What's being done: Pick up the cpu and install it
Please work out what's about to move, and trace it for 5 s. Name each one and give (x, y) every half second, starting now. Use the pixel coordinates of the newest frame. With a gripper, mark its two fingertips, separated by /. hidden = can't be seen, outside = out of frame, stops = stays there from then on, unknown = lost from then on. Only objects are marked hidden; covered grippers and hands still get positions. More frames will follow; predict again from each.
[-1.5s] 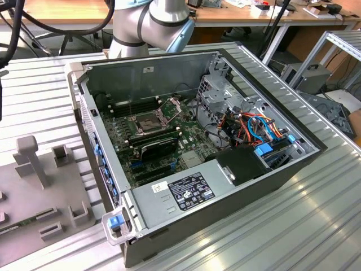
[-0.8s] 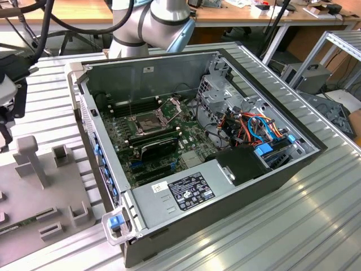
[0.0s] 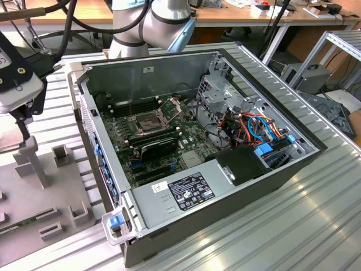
square silver CPU chip: (6, 138) (19, 135) (31, 132) (44, 129) (57, 127) (70, 124) (81, 122) (92, 119) (103, 117) (115, 115) (126, 112)
gripper: (27, 136)/outside (39, 133)/(5, 141) (51, 130)/(18, 138) (63, 128)/(32, 135) (73, 125)/(43, 133) (86, 123)/(58, 129) (98, 120)/(70, 127) (111, 117)/(85, 123) (121, 115)/(96, 121) (130, 113)/(105, 119) (141, 110)/(118, 116)

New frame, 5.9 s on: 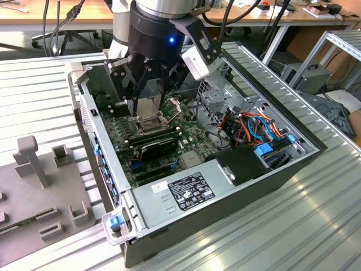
square silver CPU chip: (146, 108) (150, 108) (154, 107) (158, 106) (158, 105) (157, 104) (156, 103) (160, 101) (166, 99) (172, 97) (178, 94)
gripper: (156, 107)/(135, 112) (164, 105)/(143, 110) (168, 104)/(148, 109) (168, 104)/(148, 109) (168, 103)/(147, 108) (166, 102)/(146, 106) (165, 101)/(145, 106) (167, 99)/(147, 104) (171, 97)/(153, 102) (180, 95)/(162, 99) (185, 92)/(168, 96)

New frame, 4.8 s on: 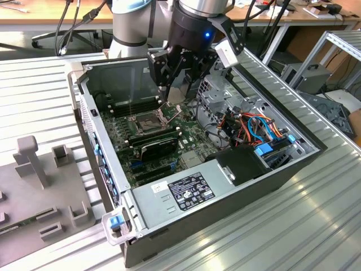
square silver CPU chip: (175, 95) (179, 92) (179, 91) (179, 91) (179, 91) (178, 90) (177, 88) (173, 88) (170, 89) (167, 89) (164, 89)
gripper: (183, 93)/(166, 97) (185, 90)/(169, 93) (185, 89)/(168, 92) (185, 89)/(168, 92) (185, 89)/(168, 92) (185, 88)/(168, 92) (183, 86)/(166, 89) (180, 83)/(164, 86) (176, 83)/(160, 86) (174, 86)/(158, 89) (171, 88)/(155, 91)

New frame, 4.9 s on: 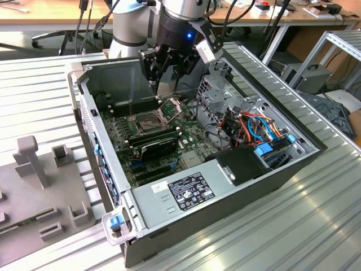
square silver CPU chip: (165, 89) (162, 90) (159, 91) (157, 92) (157, 94) (156, 96) (156, 98) (155, 100) stops
gripper: (171, 88)/(155, 91) (168, 88)/(152, 91) (166, 90)/(150, 93) (164, 91)/(148, 94) (163, 94)/(147, 97) (162, 97)/(147, 101) stops

